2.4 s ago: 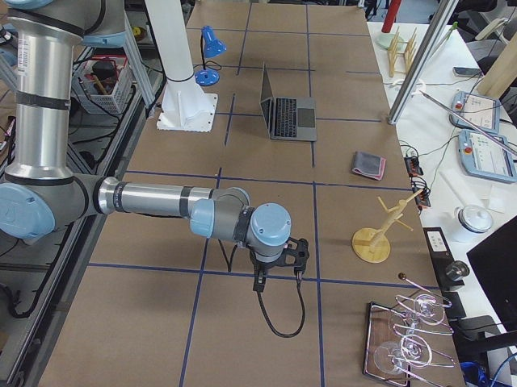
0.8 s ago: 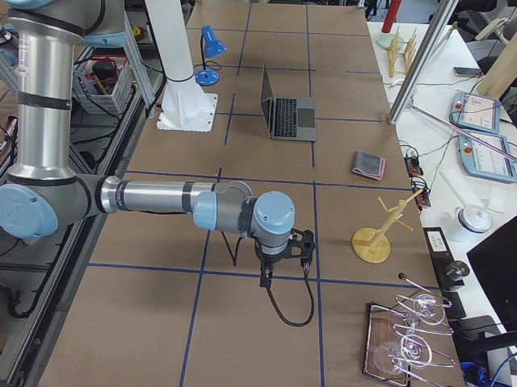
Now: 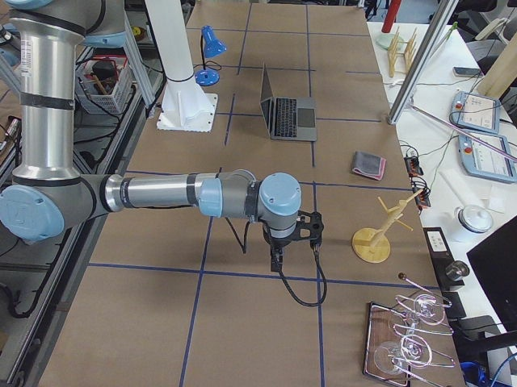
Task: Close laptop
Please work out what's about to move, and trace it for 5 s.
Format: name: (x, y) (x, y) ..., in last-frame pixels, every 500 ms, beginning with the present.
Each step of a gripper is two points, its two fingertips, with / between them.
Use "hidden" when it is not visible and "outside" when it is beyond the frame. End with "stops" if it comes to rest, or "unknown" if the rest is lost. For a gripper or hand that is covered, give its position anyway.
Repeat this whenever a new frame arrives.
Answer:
robot's left gripper: outside (286, 2)/(286, 6) (280, 19)/(280, 20) (270, 36)/(270, 36) (265, 43)/(265, 43) (258, 48)/(258, 48) (249, 61)/(249, 61) (248, 73)/(248, 73) (252, 76)/(252, 76) (259, 75)/(259, 75) (270, 74)/(270, 74)
robot's right gripper: (278, 236)/(276, 265) (279, 227)/(277, 256) (279, 205)/(277, 232) (272, 169)/(271, 187) (262, 133)/(262, 136) (252, 109)/(252, 109) (244, 98)/(244, 98) (243, 94)/(243, 94) (245, 93)/(245, 93) (250, 95)/(250, 95) (262, 96)/(262, 96)

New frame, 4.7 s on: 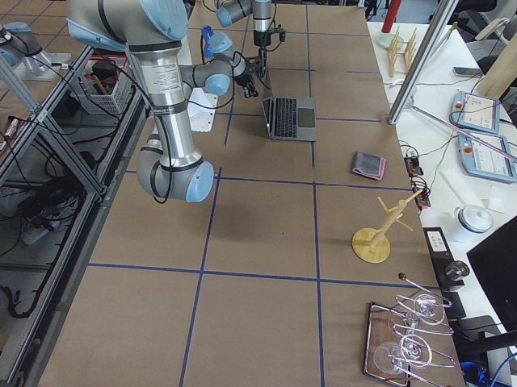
robot's left gripper: (264, 74)/(264, 75) (276, 74)/(276, 74) (284, 75)/(284, 75) (289, 81)/(289, 81) (299, 87)/(299, 87) (304, 91)/(304, 91) (306, 94)/(306, 94) (309, 99)/(309, 100) (309, 104)/(309, 104) (310, 103)/(310, 103) (314, 87)/(317, 93)
robot's right gripper: (256, 96)/(256, 96) (266, 96)/(266, 96) (280, 100)/(280, 100) (295, 106)/(295, 106) (303, 110)/(303, 110) (309, 112)/(309, 112) (314, 116)/(314, 116) (318, 115)/(318, 115) (321, 111)/(321, 111) (321, 110)/(321, 110) (316, 118)/(316, 126)

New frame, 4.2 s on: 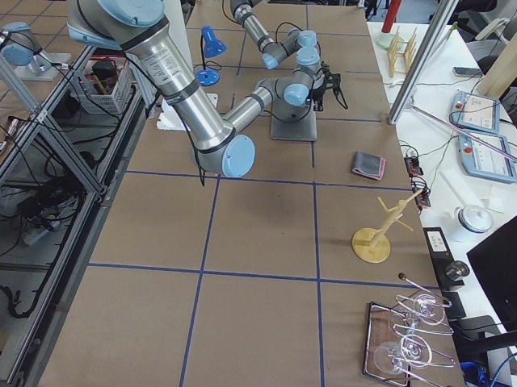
robot's left gripper: (309, 104)/(309, 104) (311, 101)/(311, 103) (316, 76)/(320, 82) (318, 45)/(321, 52) (311, 17)/(310, 25) outside/(299, 1) outside stops
robot's right gripper: (321, 110)/(321, 110) (319, 112)/(319, 113) (312, 125)/(312, 137) (294, 158)/(297, 176) (284, 195)/(290, 217) (280, 211)/(284, 236) (275, 221)/(277, 247) (271, 228)/(270, 255) (267, 233)/(263, 261) (263, 249)/(257, 278) (264, 251)/(258, 280)

